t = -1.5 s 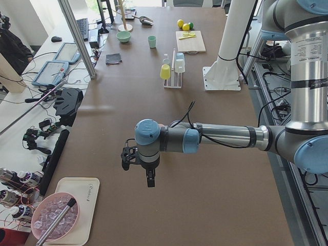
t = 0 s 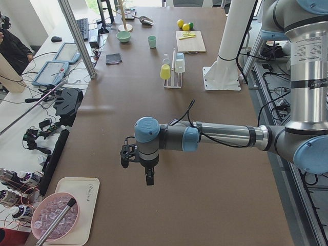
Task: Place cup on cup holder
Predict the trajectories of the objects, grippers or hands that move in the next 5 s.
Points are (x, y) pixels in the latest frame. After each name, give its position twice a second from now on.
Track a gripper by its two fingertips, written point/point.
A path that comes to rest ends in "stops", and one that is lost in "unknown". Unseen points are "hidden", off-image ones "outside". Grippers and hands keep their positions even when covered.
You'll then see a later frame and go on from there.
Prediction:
robot's left gripper: (150, 182)/(150, 163) (150, 182)/(150, 163) (151, 182)/(151, 163) (150, 181)/(150, 163) (150, 181)/(150, 163) (149, 181)/(150, 162) (147, 179)/(148, 160) (140, 166)/(141, 149) (131, 140)/(134, 126) (131, 129)/(134, 116) (136, 122)/(140, 110)
robot's right gripper: (165, 3)/outside (165, 4)/outside (164, 3)/outside (163, 3)/outside (161, 6)/(160, 1) (158, 15)/(156, 10) (156, 25)/(152, 20) (148, 32)/(144, 27) (146, 39)/(139, 35) (150, 43)/(142, 40) (155, 45)/(146, 43)

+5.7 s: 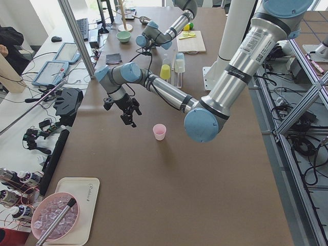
pink cup: (159, 132) (159, 132) (159, 132) (159, 132) (159, 132) (159, 132) (159, 132) (159, 132) (160, 133) (158, 127) (155, 120)
green cup: hidden hidden hidden hidden hidden hidden hidden hidden (150, 30) (150, 25) (150, 19)
robot's left gripper: (135, 126)/(140, 115) (138, 129)/(143, 118) (145, 131)/(151, 120) (149, 133)/(155, 122) (152, 137)/(158, 126) (154, 139)/(160, 128) (155, 140)/(161, 129) (156, 140)/(161, 129) (158, 140)/(162, 132) (160, 134)/(163, 126) (153, 126)/(159, 119)
robot's right gripper: (158, 46)/(149, 44) (159, 45)/(150, 44) (158, 44)/(149, 44) (158, 43)/(149, 43) (158, 42)/(149, 42) (158, 41)/(149, 41) (158, 40)/(149, 40) (156, 38)/(150, 38) (154, 32)/(147, 32) (155, 23)/(148, 22) (156, 18)/(149, 16)

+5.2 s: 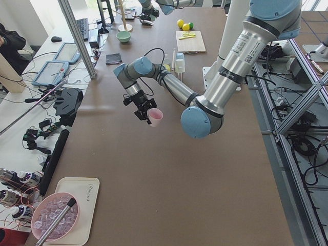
pink cup: (154, 117) (150, 115) (143, 110) (139, 99) (137, 87) (149, 66) (162, 58) (173, 52) (175, 54) (176, 55) (177, 56)
green cup: (151, 17) (150, 17) (149, 17) (149, 20) (151, 22) (155, 25) (155, 26) (155, 27) (155, 32) (156, 36) (159, 41)
robot's left gripper: (151, 124)/(157, 118) (147, 127)/(154, 121) (136, 115)/(143, 111) (126, 98)/(134, 94) (131, 82)/(139, 77) (142, 67)/(151, 62) (156, 55)/(164, 50) (169, 53)/(177, 48) (171, 55)/(179, 50) (172, 57)/(179, 53) (174, 58)/(181, 54)
robot's right gripper: (157, 18)/(150, 17) (158, 18)/(151, 18) (155, 17)/(148, 16) (155, 20)/(148, 20) (158, 23)/(151, 23) (161, 29)/(153, 29) (159, 32)/(151, 31) (159, 31)/(151, 31) (157, 36)/(150, 36) (158, 39)/(151, 40) (161, 46)/(154, 46)

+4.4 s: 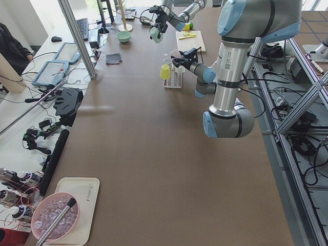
pink cup: (176, 55) (177, 56) (178, 57) (179, 58) (179, 58) (179, 58) (178, 58) (178, 62) (179, 69) hidden hidden
green cup: (156, 35) (158, 40) (161, 44) (163, 48) (164, 50) (165, 54) (166, 58) stops
robot's left gripper: (171, 56)/(178, 52) (174, 58)/(181, 53) (175, 60)/(182, 55) (175, 60)/(182, 55) (174, 59)/(181, 55) (174, 59)/(181, 54) (173, 61)/(180, 56) (173, 62)/(180, 57) (172, 63)/(182, 57) (169, 56)/(179, 49) (156, 53)/(167, 49)
robot's right gripper: (157, 38)/(150, 39) (161, 45)/(154, 45) (162, 49)/(155, 49) (165, 53)/(158, 52) (165, 54)/(158, 53) (166, 54)/(159, 53) (168, 53)/(159, 52) (169, 54)/(159, 53) (168, 54)/(159, 53) (165, 50)/(156, 50) (161, 43)/(152, 42)

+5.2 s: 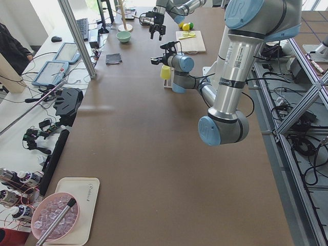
robot's left gripper: (152, 58)/(163, 54) (144, 77)/(155, 72) (141, 93)/(152, 86) (141, 109)/(149, 100) (134, 140)/(139, 127) (140, 168)/(144, 153) (149, 184)/(150, 166) (147, 178)/(148, 160) stops
robot's right gripper: (159, 41)/(152, 40) (152, 31)/(147, 28) (154, 20)/(152, 18) (160, 10)/(162, 8) (167, 6)/(168, 2) (170, 7)/(171, 2) (169, 9)/(170, 4) stops

